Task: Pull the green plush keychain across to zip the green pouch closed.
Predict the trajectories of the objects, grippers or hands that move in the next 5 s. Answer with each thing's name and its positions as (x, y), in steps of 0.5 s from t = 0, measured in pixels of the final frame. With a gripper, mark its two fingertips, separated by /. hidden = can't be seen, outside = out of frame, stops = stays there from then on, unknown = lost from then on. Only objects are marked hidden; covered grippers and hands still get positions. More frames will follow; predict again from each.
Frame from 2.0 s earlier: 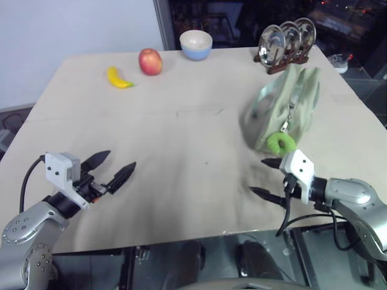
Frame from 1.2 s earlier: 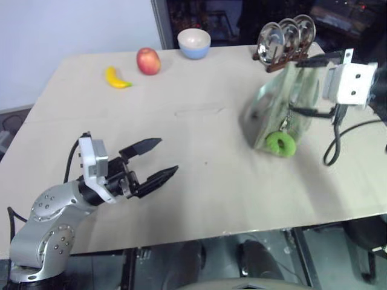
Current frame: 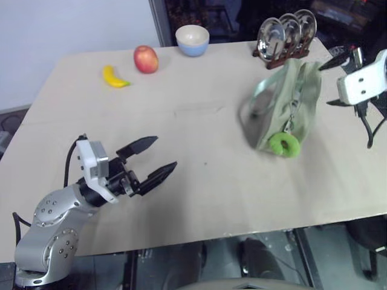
green zipper pouch: (288, 105) (283, 104) (256, 104) (222, 105) (223, 106) (221, 106) (204, 108) (190, 115) (190, 115) (188, 116) (182, 117)
green plush keychain: (284, 145) (280, 143) (239, 136) (186, 127) (185, 129) (176, 122) (155, 118) (144, 128) (142, 127) (136, 108) (161, 86)
left gripper: (158, 137)/(178, 162) (158, 137)/(178, 161) (157, 136)/(177, 160) (156, 134)/(177, 156) (153, 137)/(175, 158) (147, 136)/(169, 158) (124, 137)/(148, 155) (108, 132)/(134, 146) (127, 127)/(144, 139) (130, 110)/(134, 116) (143, 84)/(153, 101)
right gripper: (326, 103)/(317, 69) (305, 100)/(295, 82) (261, 98)/(259, 93) (219, 101)/(219, 95) (228, 97)/(227, 81) (221, 97)/(224, 89) (203, 100)/(206, 94) (187, 110)/(189, 106) (186, 110)/(188, 106) (185, 111)/(187, 106) (181, 111)/(183, 106)

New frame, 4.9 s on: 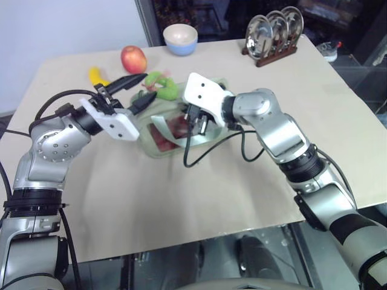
green zipper pouch: (182, 117) (182, 117) (182, 117) (183, 119) (184, 119) (183, 118) (183, 118) (181, 118) (177, 118) (176, 120) (174, 122)
green plush keychain: (161, 86) (159, 86) (159, 87) (159, 88) (160, 88) (159, 89) (157, 79) (187, 86) (224, 98) (239, 110) (237, 116)
left gripper: (148, 74)/(157, 92) (123, 128)/(135, 137) (132, 132)/(145, 138) (144, 134)/(149, 135) (147, 134)/(150, 134) (148, 135)/(151, 136) (147, 135)/(150, 136) (144, 134)/(146, 135) (140, 133)/(143, 133) (138, 133)/(141, 134) (135, 134)/(138, 135)
right gripper: (181, 111)/(183, 106) (181, 111)/(183, 107) (182, 111)/(184, 107) (180, 108)/(184, 88) (170, 102)/(173, 85) (160, 100)/(161, 87) (158, 87)/(159, 81) (187, 92)/(188, 88) (223, 102)/(225, 99) (237, 114)/(240, 111) (235, 119)/(237, 116)

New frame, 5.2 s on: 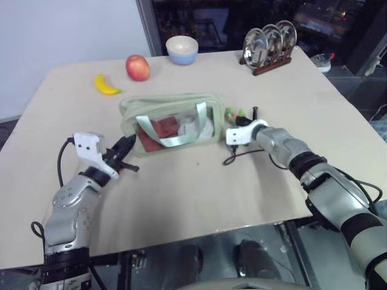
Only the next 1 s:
green zipper pouch: (172, 123) (179, 120) (187, 116)
green plush keychain: (236, 117) (238, 119) (240, 124)
left gripper: (134, 134)/(137, 135) (131, 134)/(140, 138) (128, 134)/(143, 142)
right gripper: (233, 118)/(236, 116) (245, 133)/(253, 124) (257, 151)/(272, 133)

